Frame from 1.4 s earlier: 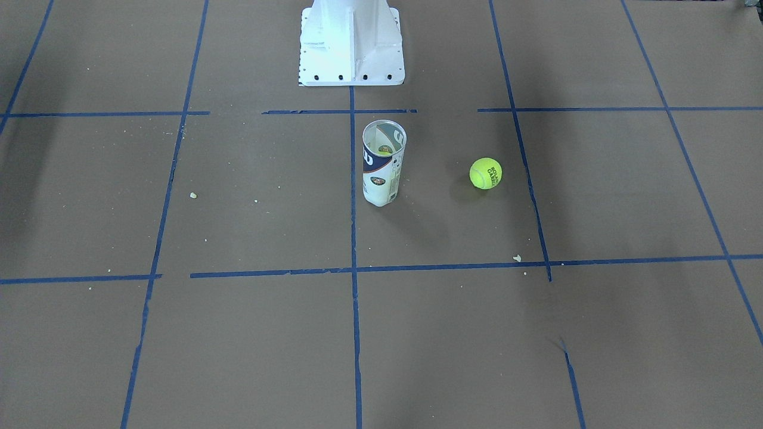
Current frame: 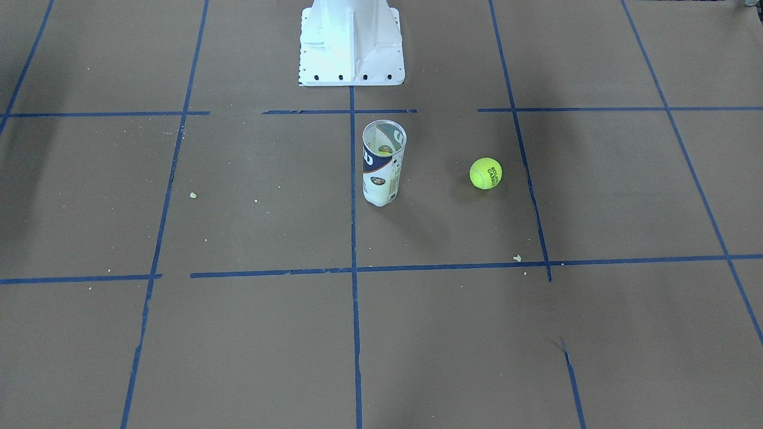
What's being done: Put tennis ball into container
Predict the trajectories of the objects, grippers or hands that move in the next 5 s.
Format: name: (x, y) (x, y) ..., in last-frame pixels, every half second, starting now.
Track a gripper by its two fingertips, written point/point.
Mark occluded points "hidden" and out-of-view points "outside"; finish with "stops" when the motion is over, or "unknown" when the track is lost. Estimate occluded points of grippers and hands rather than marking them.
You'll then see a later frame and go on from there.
robot's left gripper: outside outside (742, 174)/(696, 164) (638, 179)/(594, 173) (559, 178)/(517, 175) (522, 174)/(482, 175) (511, 172)/(472, 174) (508, 173)/(470, 176) (502, 174)/(465, 177) (501, 176)/(465, 179) (496, 177)/(468, 179)

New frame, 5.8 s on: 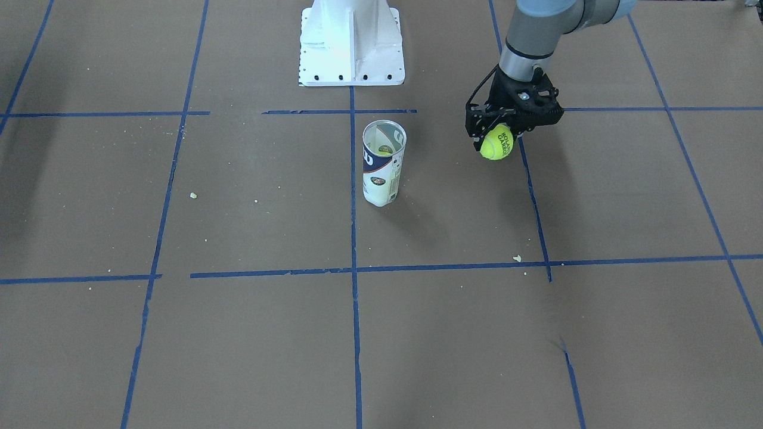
yellow-green tennis ball: (496, 142) (449, 132) (402, 122) (382, 118) (385, 121) (386, 129) (383, 146) stops
robot's left gripper: (512, 131)/(481, 135) (471, 107)/(437, 112) (407, 116)/(374, 124) (392, 120)/(359, 129) (400, 124)/(367, 133) (404, 124)/(367, 133) (418, 122)/(369, 130) (527, 155)/(474, 155) (726, 180)/(667, 172) outside outside

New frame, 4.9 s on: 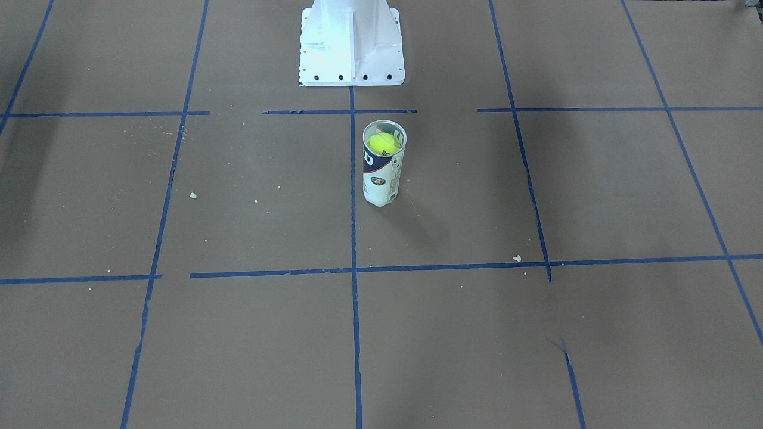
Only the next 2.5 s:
robot's left gripper: outside outside/(762, 120) outside outside stops

